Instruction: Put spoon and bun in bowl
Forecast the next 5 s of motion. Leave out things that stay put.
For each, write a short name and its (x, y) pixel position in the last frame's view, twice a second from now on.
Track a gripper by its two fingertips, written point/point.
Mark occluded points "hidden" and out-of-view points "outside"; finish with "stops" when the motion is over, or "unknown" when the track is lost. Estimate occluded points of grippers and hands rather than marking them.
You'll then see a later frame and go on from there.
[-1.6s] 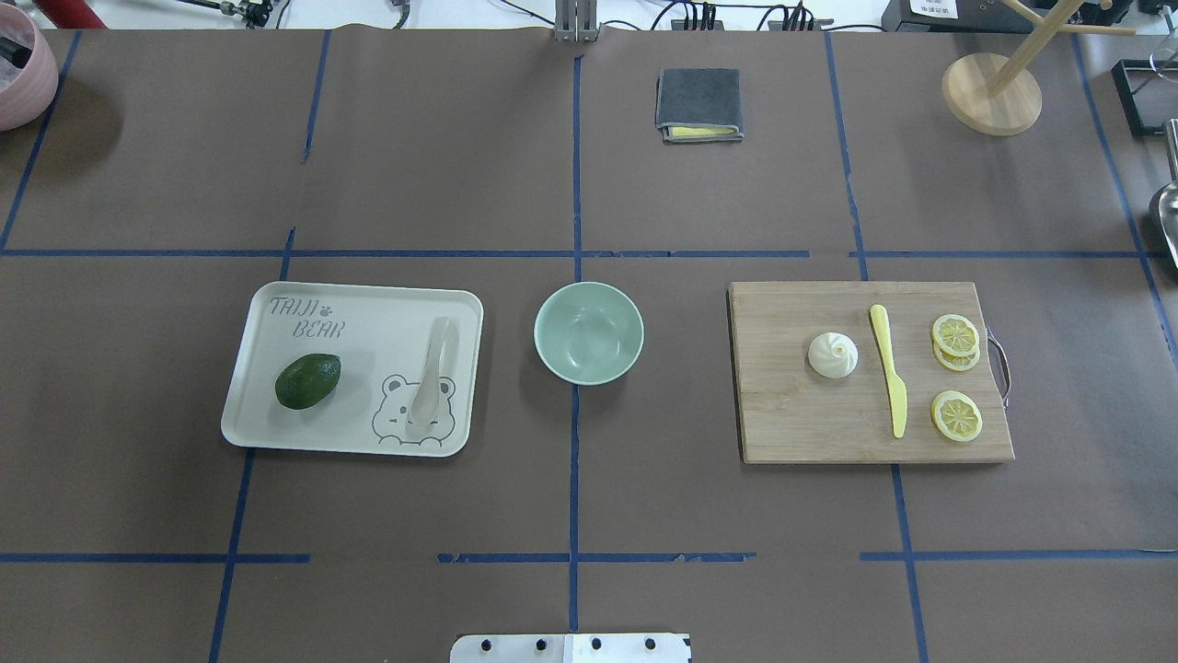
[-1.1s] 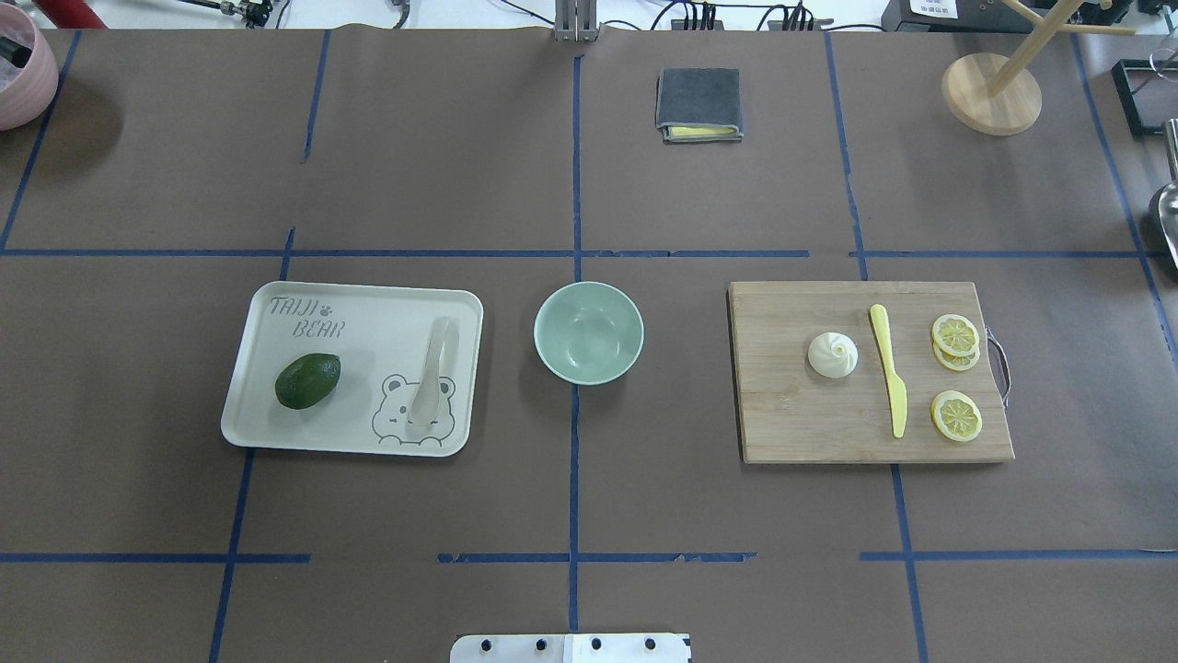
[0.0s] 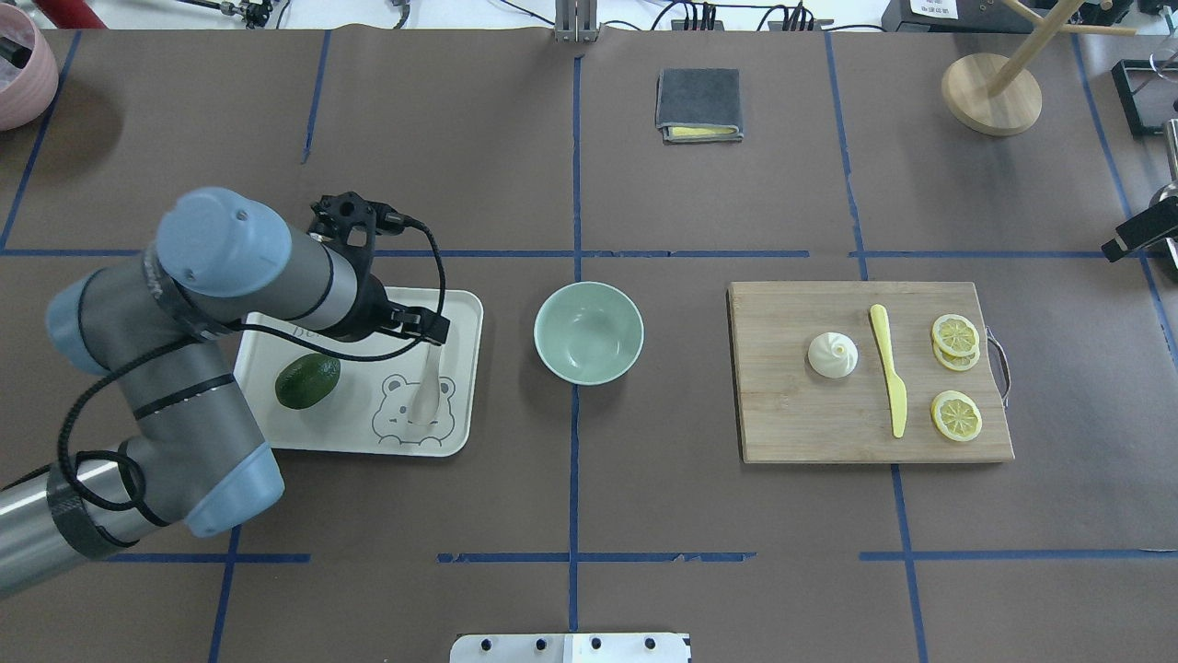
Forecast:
white soup spoon: (429, 385) (429, 385) (431, 381) (438, 371) (445, 360) (490, 347) (539, 333) (588, 320) stops
robot's left gripper: (372, 324)/(437, 336) (396, 349)/(456, 360) (415, 350)/(457, 358) (440, 351)/(451, 353) (452, 340)/(463, 341) (562, 297)/(574, 298) (584, 299)/(605, 301) (515, 273)/(576, 279) (445, 262)/(507, 268) stops
robot's right gripper: (1110, 252)/(1170, 233) (1108, 256)/(1168, 238) (1107, 259)/(1166, 241) (1108, 264)/(1167, 247) (1107, 266)/(1164, 250) (1104, 267)/(1161, 251) (1080, 268)/(1137, 255) (932, 272)/(991, 275) (801, 304)/(863, 316) (789, 343)/(847, 352) (806, 352)/(847, 359)

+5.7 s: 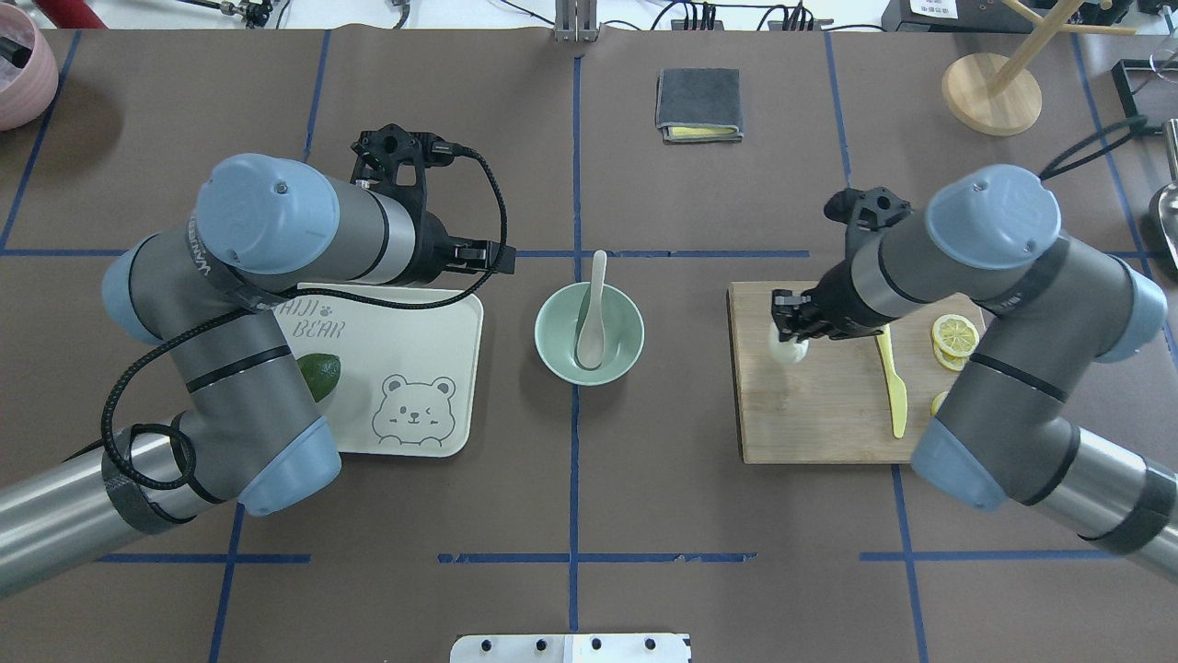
white steamed bun: (790, 341) (675, 323) (585, 315) (573, 338) (583, 356) stops
robot's left gripper: (440, 258)/(507, 264) (428, 226)/(497, 231) (420, 213)/(492, 216) (365, 216)/(435, 228) (238, 200)/(306, 228) (10, 149)/(74, 196) outside outside outside outside outside
robot's right gripper: (785, 336)/(794, 338) (642, 299)/(649, 301) (586, 299)/(595, 303) (602, 290)/(660, 312) (803, 247)/(873, 263) (1048, 224)/(1123, 223) outside outside outside outside outside

